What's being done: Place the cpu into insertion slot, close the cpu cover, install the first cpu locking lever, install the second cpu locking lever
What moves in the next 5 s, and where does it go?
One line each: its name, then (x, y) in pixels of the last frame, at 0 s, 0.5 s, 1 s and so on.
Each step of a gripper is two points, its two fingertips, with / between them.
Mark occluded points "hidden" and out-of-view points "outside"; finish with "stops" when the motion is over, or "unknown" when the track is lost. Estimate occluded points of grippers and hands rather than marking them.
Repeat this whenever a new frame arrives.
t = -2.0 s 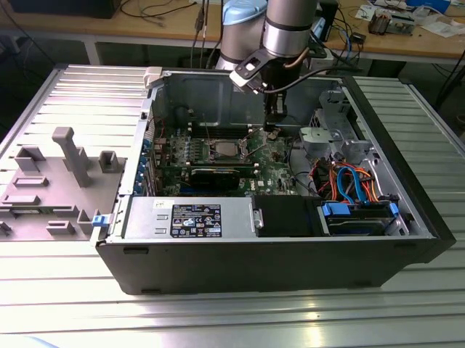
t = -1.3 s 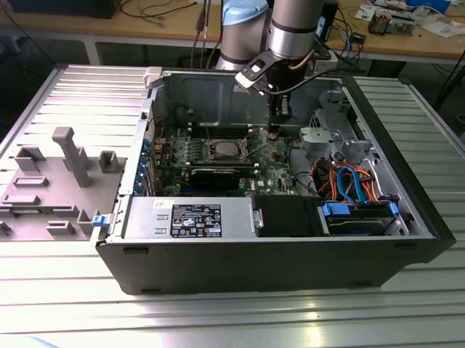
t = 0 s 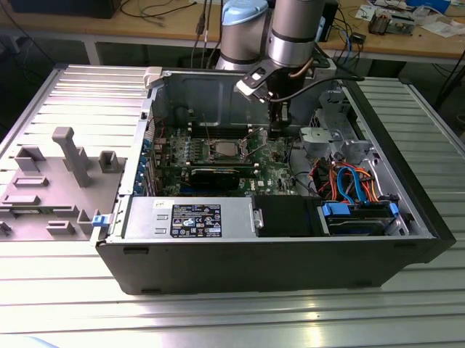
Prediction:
gripper: (273, 137)/(273, 136) (270, 137)/(270, 137) (268, 137)/(268, 137) (268, 137)/(268, 137) (265, 137)/(265, 137) (262, 137)/(262, 137) stops

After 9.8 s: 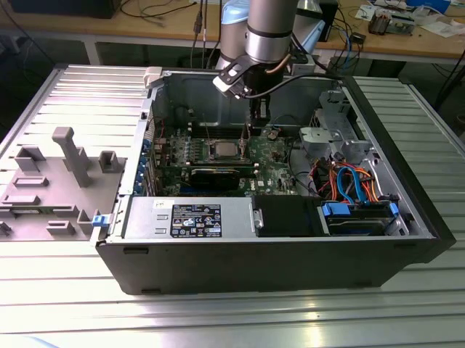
metal CPU cover: (245, 138) (244, 138) (244, 138) (243, 139) (239, 139) (230, 147) stops
gripper: (255, 134)/(255, 134) (254, 134)/(254, 134) (254, 134)/(254, 134) (253, 134)/(253, 134) (252, 135)/(252, 134) (248, 135)/(248, 135) (246, 136)/(246, 136) (243, 136)/(243, 136) (239, 137)/(239, 137) (236, 138)/(236, 138) (230, 139)/(230, 139)

